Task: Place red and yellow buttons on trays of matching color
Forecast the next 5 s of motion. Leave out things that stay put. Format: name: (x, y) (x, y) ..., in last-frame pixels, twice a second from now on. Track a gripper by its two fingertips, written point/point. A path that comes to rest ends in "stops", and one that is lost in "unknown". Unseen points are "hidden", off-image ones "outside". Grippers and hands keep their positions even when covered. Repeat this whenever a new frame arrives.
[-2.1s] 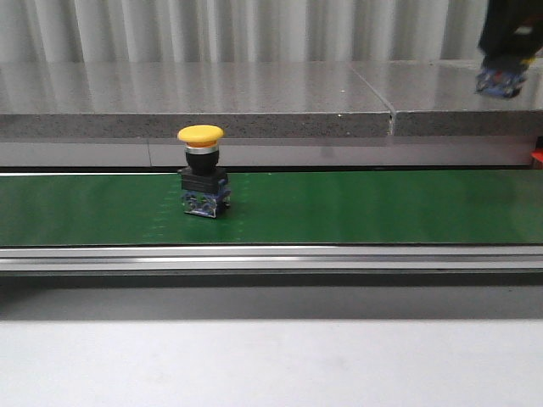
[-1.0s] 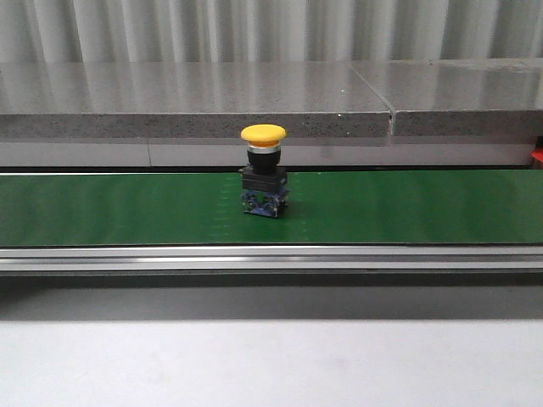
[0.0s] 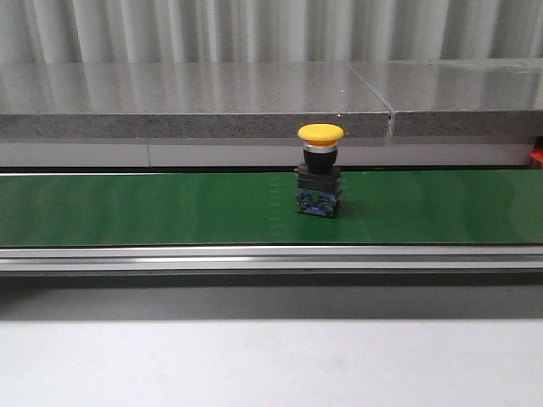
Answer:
yellow mushroom button: (320, 170) (347, 170) (375, 170) (405, 170) (434, 169) (464, 169) (495, 168) hidden hidden hidden hidden
robot's right gripper: outside outside outside outside outside (496, 167)/outside (470, 164)/(523, 158) (495, 151)/(527, 148) outside stops

